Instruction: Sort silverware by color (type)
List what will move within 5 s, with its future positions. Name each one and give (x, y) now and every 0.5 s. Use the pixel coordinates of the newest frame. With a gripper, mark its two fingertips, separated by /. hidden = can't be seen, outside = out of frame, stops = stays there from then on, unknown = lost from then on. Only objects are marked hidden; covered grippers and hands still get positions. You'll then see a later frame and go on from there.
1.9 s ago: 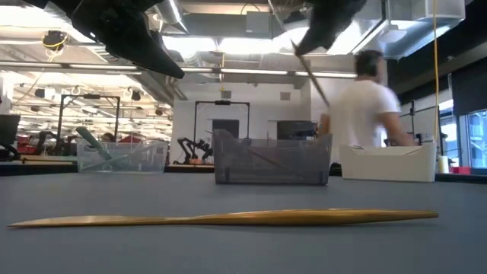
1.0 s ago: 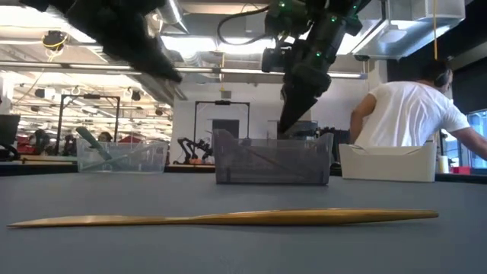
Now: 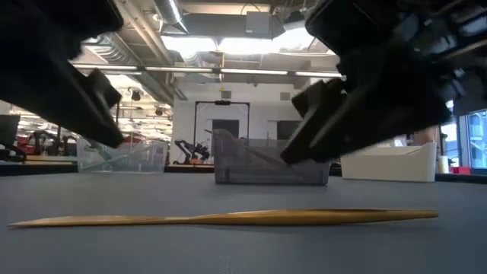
gold knife: (232, 218) (223, 220) (213, 222) (227, 183) (247, 133) (260, 104) (256, 136) (262, 153) stops
robot's left gripper: (126, 143)/(110, 133) (62, 127)/outside outside outside outside (21, 8)/outside (32, 16)/outside (82, 38)/outside (183, 31)/outside (66, 87)/outside outside
robot's right gripper: (317, 152)/(292, 156) (296, 233)/(274, 222) (288, 254)/(286, 252) (315, 146)/(311, 146) (294, 82)/(293, 82) (254, 103)/(254, 103) (260, 138)/(260, 138) (267, 112)/(267, 113) (321, 34)/(296, 48) (338, 14)/(305, 31) (339, 16)/(306, 33)

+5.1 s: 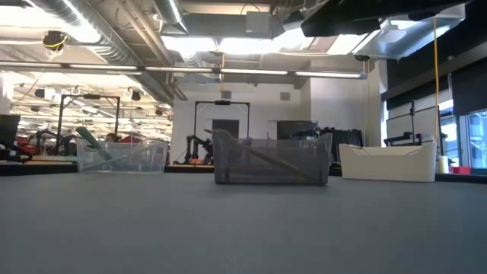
gold knife: hidden hidden hidden hidden hidden (9, 96) (114, 33) (240, 58) (237, 98) (237, 113) (262, 153)
robot's left gripper: outside outside outside outside outside outside (135, 27)/(134, 25) (250, 44)/(250, 43) (239, 103)/(239, 104) (244, 107)/(244, 108) (241, 108)/(243, 108)
robot's right gripper: (339, 16)/(306, 32) (336, 18)/(305, 33) (335, 18)/(304, 33) (334, 15)/(304, 31) (330, 15)/(302, 32) (337, 28)/(308, 42) (383, 99)/(349, 103) (403, 166)/(376, 164) (401, 161)/(373, 160) stops

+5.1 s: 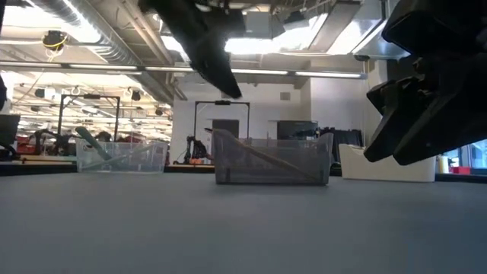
robot's left gripper: (239, 98)/(240, 98) (207, 32)/(206, 30) (165, 42)/(165, 42) (140, 56)/(139, 56) (124, 61)/(123, 61) (120, 64)/(120, 64) stops
robot's right gripper: (394, 160)/(369, 159) (396, 96)/(374, 100) (367, 60)/(365, 62) (374, 63)/(373, 63) (376, 81)/(375, 82) (385, 116)/(384, 116) (389, 125)/(388, 125) (389, 125)/(388, 126) (394, 70)/(393, 71) (395, 65)/(394, 66) (395, 65)/(394, 66)

